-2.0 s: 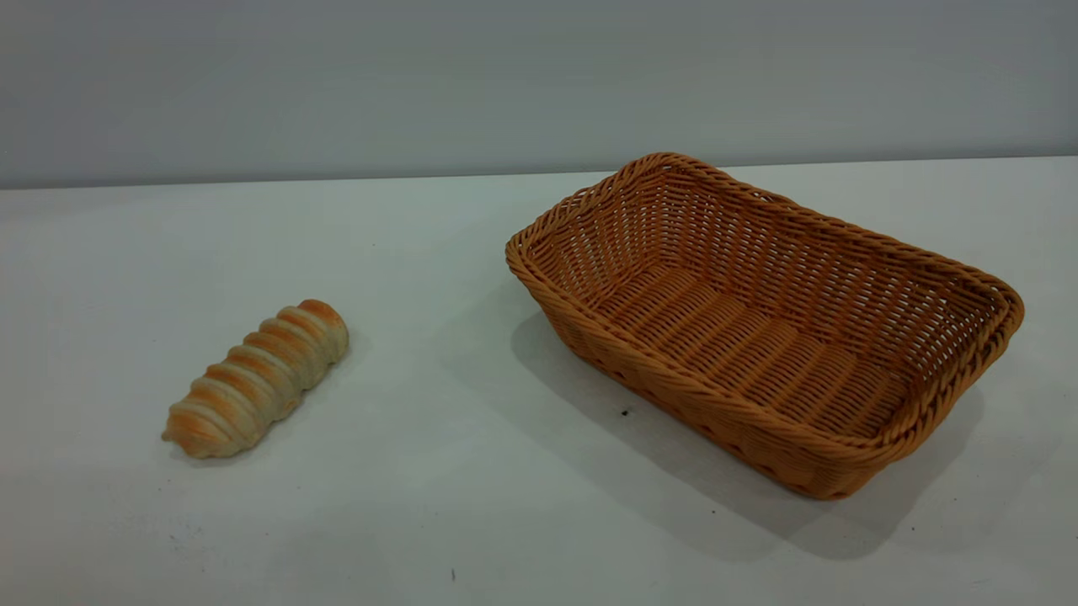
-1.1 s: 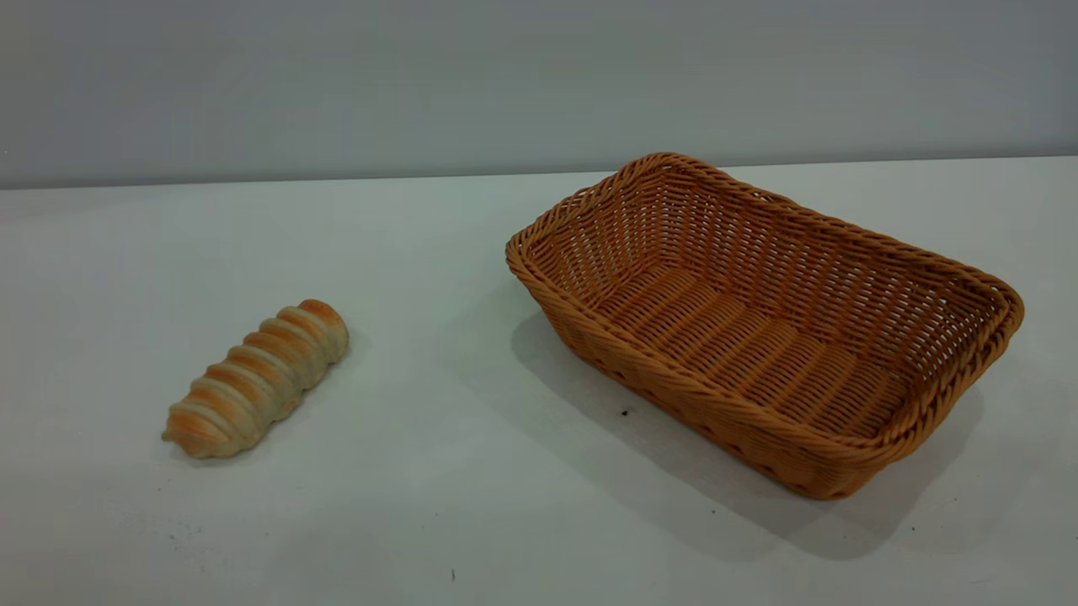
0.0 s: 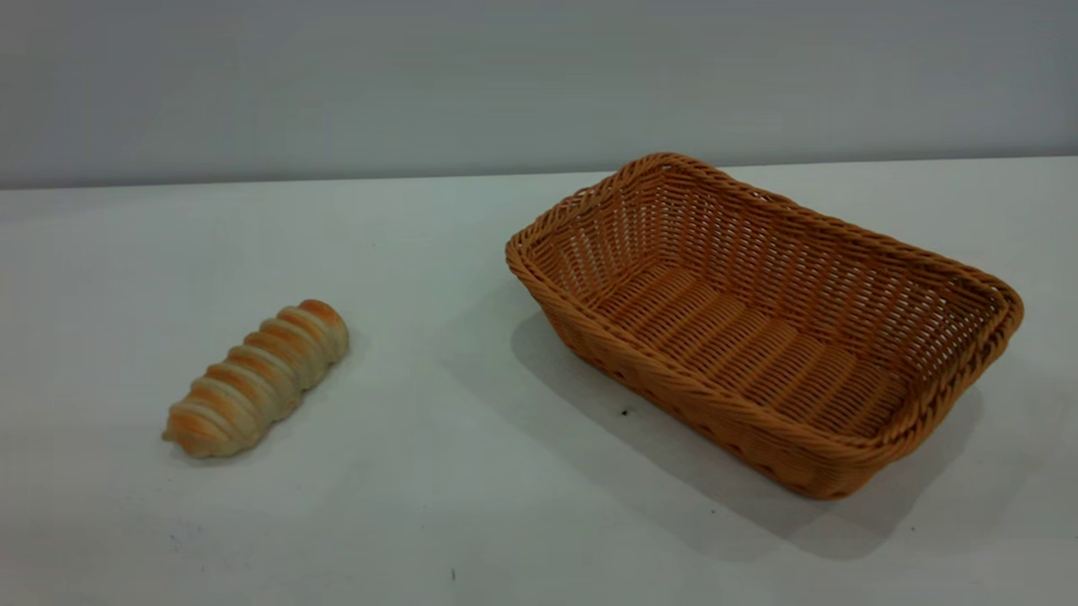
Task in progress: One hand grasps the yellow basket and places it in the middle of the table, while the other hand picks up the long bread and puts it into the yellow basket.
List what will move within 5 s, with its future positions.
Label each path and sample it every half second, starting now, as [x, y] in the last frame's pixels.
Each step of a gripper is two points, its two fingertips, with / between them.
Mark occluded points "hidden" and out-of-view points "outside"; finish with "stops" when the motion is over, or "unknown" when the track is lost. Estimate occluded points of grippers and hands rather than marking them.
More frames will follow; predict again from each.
yellow-brown wicker basket: [761, 327] [761, 327] [761, 327] [747, 322] [715, 311] [654, 312] [536, 346] [519, 359] stops
robot's left gripper: outside outside outside outside outside outside outside outside outside outside/[57, 270] [175, 382]/[239, 370]
robot's right gripper: outside outside [1005, 257]/outside [940, 352]/[1019, 387] [879, 395]/[930, 424] [825, 331]/[836, 336] [692, 359]/[704, 363] [728, 293]/[785, 319] [897, 255]/[960, 267] [1067, 182]/outside outside

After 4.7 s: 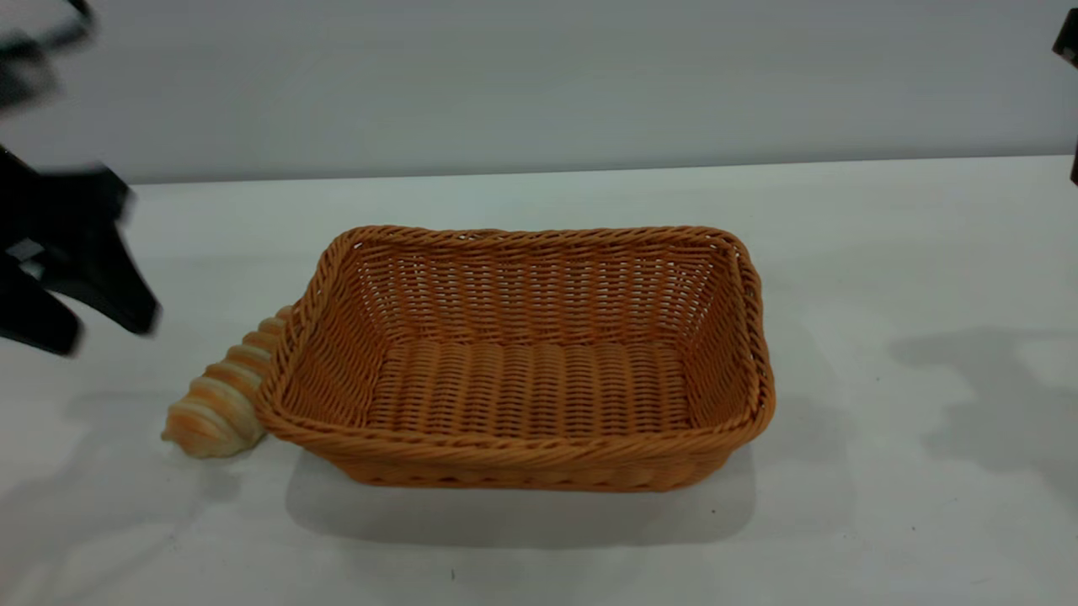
long ridged bread: [258, 379] [258, 379] [230, 293] [214, 168] [422, 212] [467, 328] [475, 412] stops
robot's left gripper: [68, 332]/[148, 312] [202, 396]/[262, 386] [226, 408]/[237, 406] [175, 202]/[183, 200] [397, 240]/[405, 241] [329, 197]/[386, 202] outside outside outside outside outside

